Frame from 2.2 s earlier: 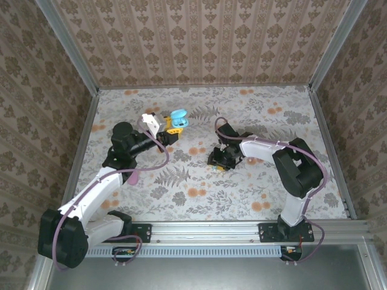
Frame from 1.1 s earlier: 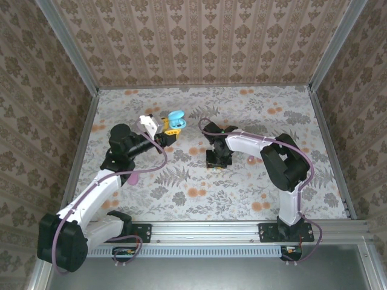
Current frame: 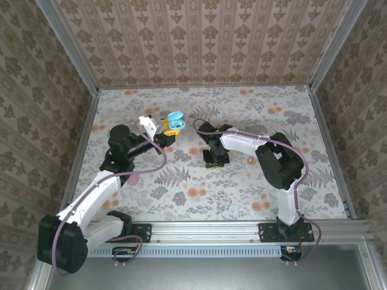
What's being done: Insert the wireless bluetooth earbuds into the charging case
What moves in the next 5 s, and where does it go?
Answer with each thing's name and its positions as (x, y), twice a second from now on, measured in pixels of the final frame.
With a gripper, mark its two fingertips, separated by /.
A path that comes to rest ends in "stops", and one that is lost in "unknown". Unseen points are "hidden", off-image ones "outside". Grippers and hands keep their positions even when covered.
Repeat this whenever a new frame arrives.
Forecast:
blue charging case: (176, 121) (176, 121) (177, 120) (183, 121) (190, 122) (193, 122) stops
blue earbud: (214, 169) (214, 168) (208, 143) (206, 129) (199, 124) (195, 126) (195, 126) hidden hidden hidden hidden
robot's left gripper: (174, 123)/(178, 129) (174, 123)/(178, 129) (175, 124)/(179, 129) (180, 124)/(184, 130) (190, 125)/(193, 131) stops
robot's right gripper: (210, 167)/(215, 167) (211, 166)/(215, 166) (206, 138)/(208, 140) (204, 123)/(205, 125) (198, 119)/(200, 120) (191, 121)/(193, 122) (190, 121)/(192, 122) stops

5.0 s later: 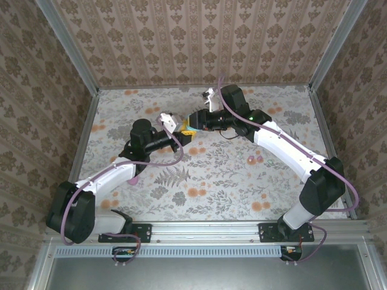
blue charging case: (193, 123) (193, 122) (193, 121) (198, 122) (201, 125) (201, 125) (201, 123) (201, 120) (202, 118) (208, 125) (210, 137)
blue earbud: hidden hidden (196, 124) (201, 127) (204, 129) (204, 127) hidden hidden hidden hidden hidden
robot's left gripper: (191, 125)/(195, 131) (191, 125)/(195, 130) (191, 124)/(194, 130) (196, 125)/(200, 132) (199, 128)/(202, 134) (199, 126)/(202, 133) (200, 122)/(203, 129) (200, 118)/(203, 125) (198, 116)/(204, 128) (174, 119)/(186, 130) (138, 129)/(153, 131)
robot's right gripper: (188, 122)/(192, 123) (189, 121)/(193, 121) (193, 117)/(197, 117) (214, 106)/(221, 109) (206, 110)/(212, 114) (202, 113)/(208, 117) (201, 119)/(205, 124) (201, 117)/(203, 122) (203, 116)/(204, 120) (211, 122)/(214, 126) (208, 130)/(211, 133)

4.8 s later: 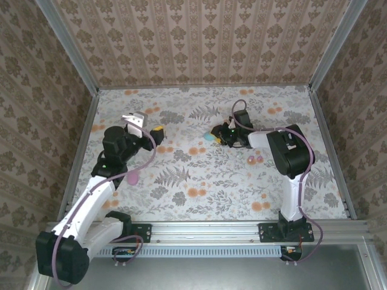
mint green charging case: hidden (128, 157) (128, 157) (128, 157) (128, 157) (130, 157) (139, 156) (170, 156) (193, 164) hidden hidden
robot's left gripper: (147, 121)/(162, 127) (129, 139)/(142, 136) (119, 147)/(131, 140) (119, 153)/(130, 145) (120, 158)/(132, 149) (123, 159)/(132, 153) (129, 158)/(136, 153) (166, 149)/(174, 150) (198, 161)/(203, 166) (207, 175)/(208, 183) (202, 156)/(205, 173)
robot's right gripper: (211, 133)/(213, 137) (209, 134)/(213, 138) (213, 136)/(222, 140) (216, 126)/(225, 129) (217, 126)/(226, 129) (218, 127)/(228, 131) (220, 127)/(229, 131) (229, 130)/(238, 134) (249, 133)/(258, 138) (254, 133)/(263, 139) (252, 131)/(261, 134)

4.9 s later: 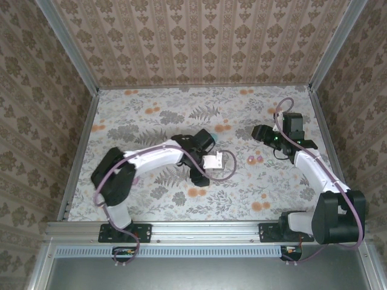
mint green charging case: hidden hidden (204, 177) (203, 177) (201, 171) (200, 155) (201, 144) (200, 142) (200, 141) (201, 141) (199, 134)
robot's left gripper: (205, 166)/(206, 182) (155, 134)/(172, 144) (140, 137)/(158, 139) (138, 136)/(157, 138) (139, 137)/(157, 139) (171, 136)/(181, 150) (190, 135)/(195, 154) (196, 136)/(199, 151) (197, 135)/(200, 147) (199, 138)/(201, 148) (199, 138)/(201, 145)
robot's right gripper: (254, 132)/(263, 136) (221, 155)/(225, 143) (213, 183)/(209, 171) (207, 183)/(203, 172) (205, 180)/(203, 173) (205, 149)/(204, 142) (203, 148)/(203, 140) (203, 147)/(202, 139) (203, 147)/(202, 139) stops

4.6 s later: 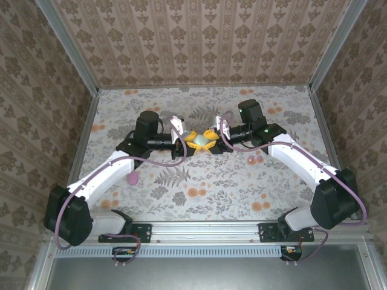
mint green charging case: (201, 141) (199, 133) (197, 124) (195, 117) (194, 116) (195, 114) (195, 114) (193, 116) stops
robot's left gripper: (199, 139)/(201, 147) (199, 136)/(201, 143) (192, 122)/(195, 128) (191, 116)/(194, 122) (191, 116)/(194, 122) (191, 114)/(195, 121) (192, 112)/(197, 121) (194, 115)/(200, 123) stops
robot's right gripper: (203, 147)/(203, 139) (205, 146)/(205, 133) (208, 116)/(213, 116) (197, 111)/(198, 118) stops

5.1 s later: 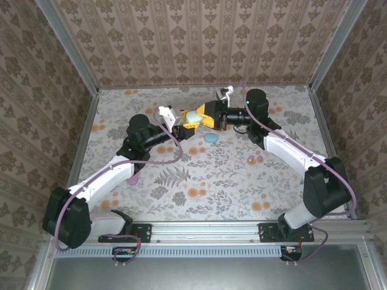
mint green charging case: (194, 117) (199, 120) (203, 122) (205, 122) (204, 119) (204, 120) (204, 120) (201, 117) stops
robot's left gripper: (194, 116)/(198, 123) (202, 124)/(204, 131) (206, 122)/(208, 130) (207, 122)/(209, 129) (206, 119)/(208, 127) (205, 120)/(207, 127) (206, 123)/(208, 131) (201, 120)/(204, 127) stops
robot's right gripper: (197, 111)/(199, 118) (214, 122)/(221, 116) (213, 132)/(220, 123) (211, 129)/(219, 122) (210, 126)/(217, 122) (211, 121)/(217, 119) (213, 115)/(219, 113) (251, 109)/(266, 114) (254, 142)/(263, 150) (246, 145)/(254, 151) (254, 145)/(261, 149)

